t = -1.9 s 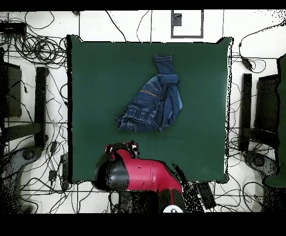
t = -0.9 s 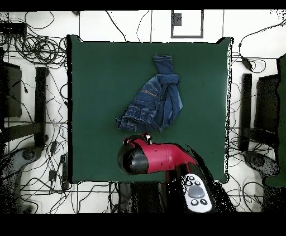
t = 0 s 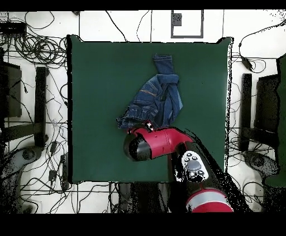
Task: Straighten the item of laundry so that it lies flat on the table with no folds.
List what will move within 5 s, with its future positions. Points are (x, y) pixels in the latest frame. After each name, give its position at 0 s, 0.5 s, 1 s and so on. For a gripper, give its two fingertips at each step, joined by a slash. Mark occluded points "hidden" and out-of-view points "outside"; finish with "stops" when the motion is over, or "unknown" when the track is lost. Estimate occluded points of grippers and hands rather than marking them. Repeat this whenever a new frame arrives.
blue denim jeans: (155, 101) (155, 101) (154, 99) (152, 95) stops
gripper: (140, 125)/(148, 122) (140, 128)/(147, 124) (138, 122)/(145, 118) (131, 109)/(139, 105) (123, 102)/(131, 98) (124, 96)/(132, 93) (126, 87)/(134, 83) (126, 85)/(134, 82) (134, 87)/(142, 83) (137, 79)/(145, 76) (140, 86)/(149, 83)

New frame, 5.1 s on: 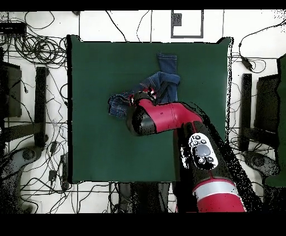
gripper: (142, 90)/(151, 87) (147, 106)/(155, 103) (149, 107)/(158, 104) (148, 108)/(157, 105) (145, 113)/(154, 110) (146, 120)/(154, 117) (144, 122)/(152, 119) (142, 123)/(150, 120) (140, 122)/(147, 118) (140, 120)/(147, 117) (139, 114)/(146, 110)

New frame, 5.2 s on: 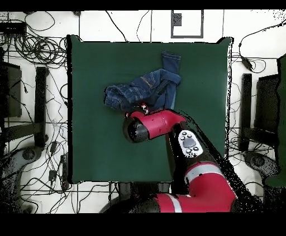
blue denim jeans: (149, 90) (146, 85) (145, 83) (145, 83) (144, 83) (143, 80) (142, 77) stops
gripper: (137, 111)/(145, 107) (121, 90)/(128, 86) (119, 85)/(127, 81) (128, 81)/(136, 77) (130, 76)/(139, 72) (128, 66)/(136, 63) (120, 57)/(129, 56) (120, 55)/(129, 53) (133, 68)/(142, 66) (137, 81)/(146, 79) (142, 96)/(150, 94)

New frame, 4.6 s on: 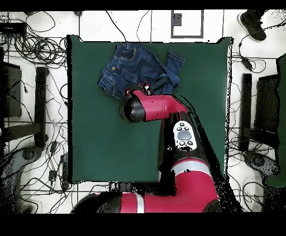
blue denim jeans: (142, 77) (142, 77) (142, 77) (142, 77) (142, 77) (142, 77) (142, 77) (142, 79) (144, 84) (148, 88) (149, 89)
gripper: (138, 85)/(146, 82) (143, 99)/(151, 96) (146, 101)/(154, 99) (150, 101)/(158, 98) (152, 101)/(160, 98) (157, 99)/(157, 99) (157, 100)/(157, 100) (160, 102)/(160, 102) (162, 109)/(162, 109) (171, 112)/(171, 112) (173, 112)/(173, 112)

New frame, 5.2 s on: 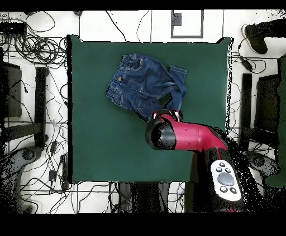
gripper: (168, 109)/(168, 109) (164, 107)/(164, 107) (163, 108)/(163, 108) (164, 109)/(164, 109) (163, 109)/(163, 109) (159, 113)/(159, 113) (158, 119)/(158, 119) (160, 119)/(160, 119) (158, 121)/(166, 118) (160, 116)/(169, 114) (157, 106)/(167, 104)

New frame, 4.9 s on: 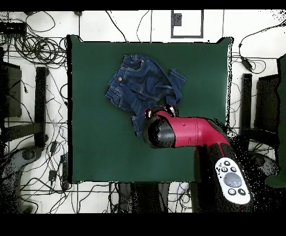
gripper: (158, 106)/(167, 104) (154, 104)/(163, 102) (146, 105)/(155, 102) (147, 104)/(156, 101) (157, 103)/(166, 100) (168, 100)/(177, 98) (168, 105)/(176, 104) (168, 106)/(176, 104) (166, 105)/(175, 104) (164, 107)/(172, 105) (165, 105)/(169, 104)

